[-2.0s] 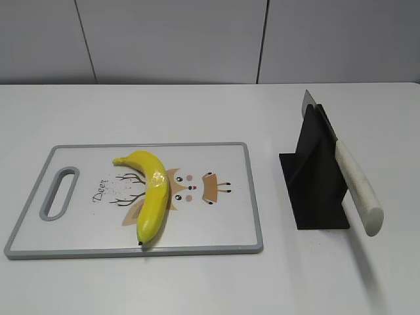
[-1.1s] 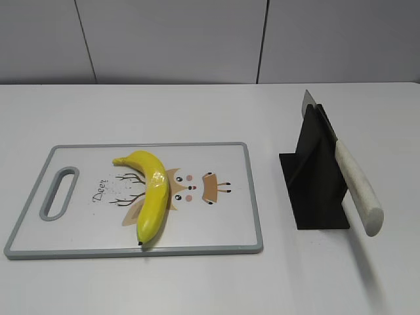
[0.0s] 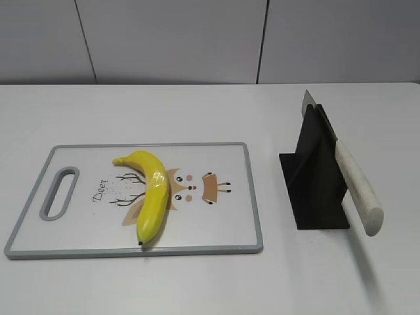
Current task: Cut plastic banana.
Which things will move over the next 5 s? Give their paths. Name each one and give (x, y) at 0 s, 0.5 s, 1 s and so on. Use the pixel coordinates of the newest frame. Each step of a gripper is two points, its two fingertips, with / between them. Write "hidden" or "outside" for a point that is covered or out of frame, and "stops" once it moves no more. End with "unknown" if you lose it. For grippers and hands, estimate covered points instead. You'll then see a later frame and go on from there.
knife with white handle: (343, 159) (343, 159) (343, 159) (343, 159) (343, 159) (348, 156) (354, 151) (360, 147) (358, 104) (355, 52) (300, 26)
robot's right gripper: outside outside (406, 153)/outside (353, 173)/(398, 170) (336, 202)/(368, 201) (343, 209)/(356, 209) (346, 200)/(360, 200) (359, 182)/(373, 183) (363, 131)/(378, 132) (365, 78)/(378, 76) (345, 42)/(351, 32)

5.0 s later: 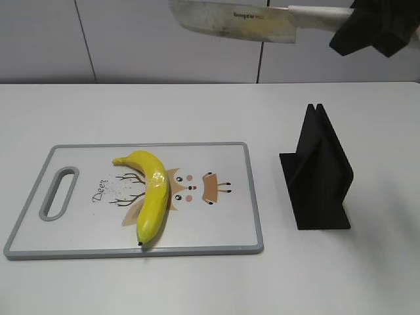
knife with white handle: (295, 24) (258, 78) (229, 94) (199, 110) (191, 113) (195, 144) (203, 173) (203, 173) (203, 163) (201, 124) (204, 124)
robot's left gripper: outside outside (19, 40)/(25, 95) (95, 96)/(91, 138) (104, 124)/(103, 128) (115, 147)/(115, 147) (135, 197)/(135, 197) (135, 198)/(135, 198) (132, 186)/(132, 186) (118, 141)/(118, 141) (120, 124)/(115, 166)
robot's right gripper: (343, 42)/(348, 32) (309, 86)/(309, 76) (269, 121)/(267, 111) (245, 121)/(244, 111) (243, 120)/(241, 110) (239, 145)/(237, 136) (243, 191)/(242, 184) (244, 192)/(242, 185) (246, 172)/(245, 164) (250, 128)/(248, 119) (253, 129)/(252, 120)

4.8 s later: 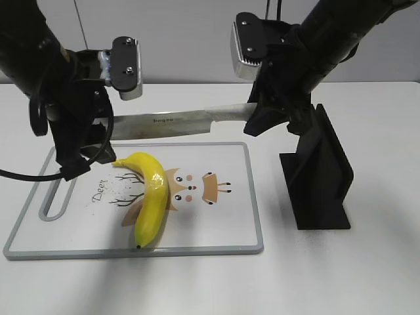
knife with white handle: (202, 120) (209, 128) (240, 101) (270, 72) (315, 79) (347, 90) (370, 103) (372, 112) (362, 121) (352, 135) (344, 149)
robot's left gripper: (117, 131)/(113, 161) (108, 100)/(110, 145) outside/(23, 135) outside outside outside stops
robot's right gripper: (251, 128)/(250, 120) (259, 134)/(258, 126) (275, 114)/(279, 107) (296, 86)/(304, 82) (331, 95)/(343, 94) (360, 143)/(373, 142) (388, 143)/(402, 144) (379, 134)/(393, 135) (362, 143)/(375, 143) (353, 156)/(366, 156) (342, 167)/(355, 168)

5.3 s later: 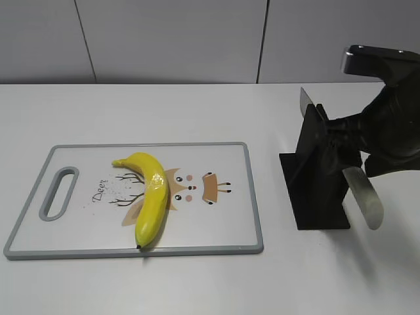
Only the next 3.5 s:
robot's right gripper: (329, 167)/(366, 169) (333, 144)/(383, 141) (396, 126)/outside outside outside outside outside outside

